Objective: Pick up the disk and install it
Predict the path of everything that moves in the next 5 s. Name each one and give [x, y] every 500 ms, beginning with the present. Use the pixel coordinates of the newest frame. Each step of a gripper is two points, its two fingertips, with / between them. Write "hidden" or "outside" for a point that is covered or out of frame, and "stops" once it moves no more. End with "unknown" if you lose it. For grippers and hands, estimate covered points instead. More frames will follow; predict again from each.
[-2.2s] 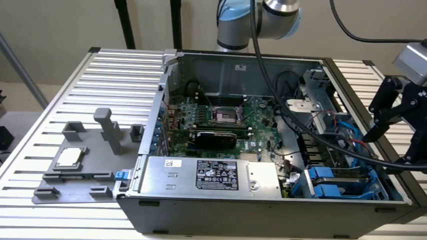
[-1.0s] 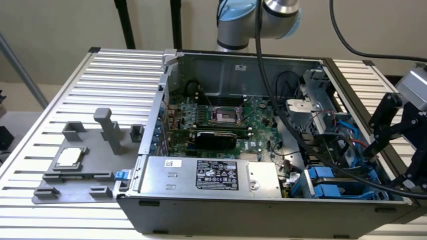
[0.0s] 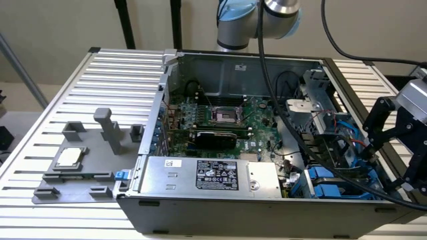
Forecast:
disk in blue caddy: [358, 168] [358, 168] [358, 168] [358, 168] [358, 168] [358, 168] [357, 167] [355, 166] [350, 165] [345, 165] [339, 164]
gripper: [364, 158]/[387, 187] [362, 156]/[386, 185] [360, 155]/[383, 183] [362, 158]/[379, 178] [362, 158]/[378, 176] [363, 158]/[375, 173] [365, 161]/[371, 168] [365, 161]/[369, 165] [360, 160]/[363, 164] [348, 160]/[351, 163] [340, 160]/[343, 163]

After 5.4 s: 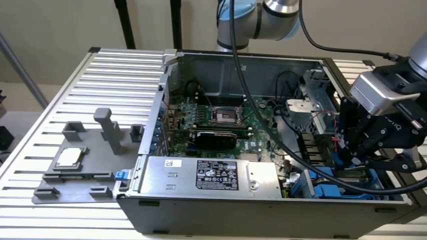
disk in blue caddy: [335, 164] [335, 164] [335, 164] [334, 164] [334, 164] [338, 165] [341, 166] [344, 167] stops
gripper: [340, 159]/[342, 163] [340, 159]/[342, 162] [340, 159]/[342, 162] [339, 160]/[341, 163] [339, 161]/[341, 164] [342, 162]/[344, 165] [347, 163]/[349, 167] [350, 166]/[351, 170] stops

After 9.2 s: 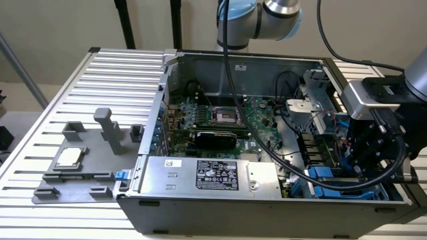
gripper: [346, 168]/[347, 171] [345, 165]/[349, 173] [350, 160]/[354, 168] [357, 152]/[361, 160] [365, 144]/[370, 152] [366, 143]/[370, 151] [361, 144]/[365, 153] [355, 144]/[363, 160] [352, 147]/[360, 164] [350, 149]/[358, 166] [349, 150]/[356, 166]

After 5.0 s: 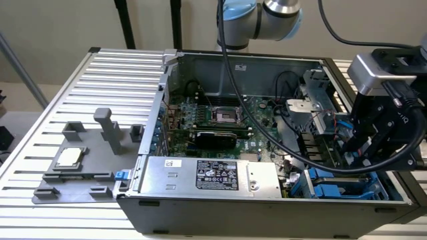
disk in blue caddy: [348, 164] [348, 164] [348, 164] [348, 164] [347, 164] [347, 163] [346, 163] [344, 163] [338, 165] [336, 168] [335, 170]
gripper: [349, 150]/[356, 166] [348, 150]/[355, 165] [349, 150]/[357, 166] [349, 150]/[356, 166] [350, 153]/[355, 164] [351, 154]/[356, 164] [353, 158]/[354, 161] [350, 158]/[351, 161] [344, 159]/[346, 163] [342, 162]/[344, 166] [341, 164]/[342, 167]

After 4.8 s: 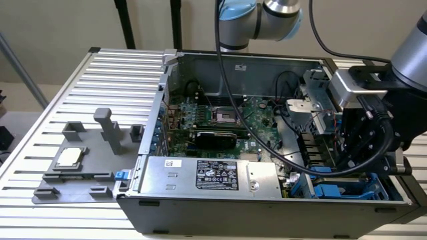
gripper: [341, 164]/[343, 167] [341, 164]/[342, 168] [341, 164]/[342, 168] [341, 165]/[343, 168] [342, 165]/[343, 168] [341, 164]/[343, 168] [341, 164]/[342, 167] [340, 165]/[341, 169] [339, 166]/[341, 170] [338, 163]/[342, 170] [330, 162]/[334, 170]

